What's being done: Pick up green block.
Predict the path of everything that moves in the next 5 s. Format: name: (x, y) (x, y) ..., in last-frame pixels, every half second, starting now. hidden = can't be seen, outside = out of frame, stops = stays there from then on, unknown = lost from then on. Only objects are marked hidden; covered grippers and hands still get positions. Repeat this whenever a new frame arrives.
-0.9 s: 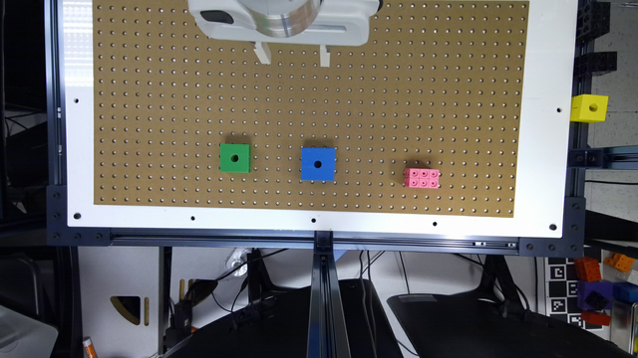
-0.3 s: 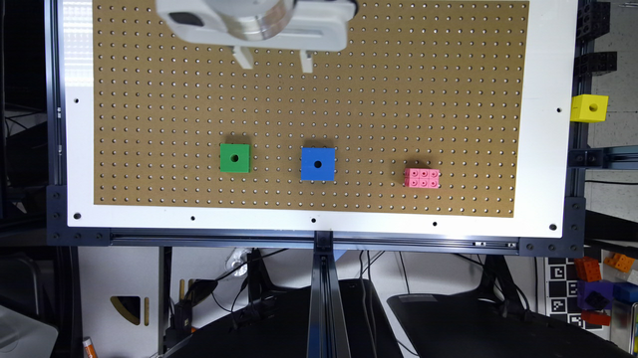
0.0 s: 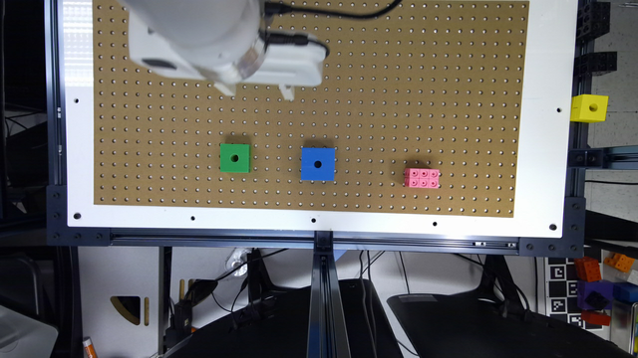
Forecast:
gripper: (258, 90) (232, 112) (206, 132) (211, 134) (220, 137) (227, 143) (231, 151) (237, 155) (239, 156) (241, 162) (241, 162)

